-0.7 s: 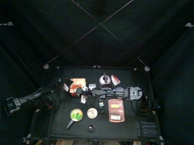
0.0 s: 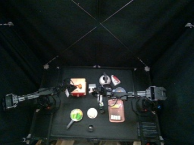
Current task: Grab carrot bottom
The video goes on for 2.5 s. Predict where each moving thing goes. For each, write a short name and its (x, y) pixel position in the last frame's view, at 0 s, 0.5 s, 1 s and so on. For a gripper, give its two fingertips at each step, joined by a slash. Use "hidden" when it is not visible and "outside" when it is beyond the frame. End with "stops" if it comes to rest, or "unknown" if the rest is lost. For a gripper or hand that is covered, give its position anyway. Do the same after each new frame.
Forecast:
robot's left gripper: (76, 85)/(78, 89) (77, 87)/(79, 93) (74, 83)/(77, 89) (74, 85)/(76, 90) stops
robot's right gripper: (90, 94)/(90, 94) (99, 97)/(99, 96) (107, 100)/(107, 99) stops

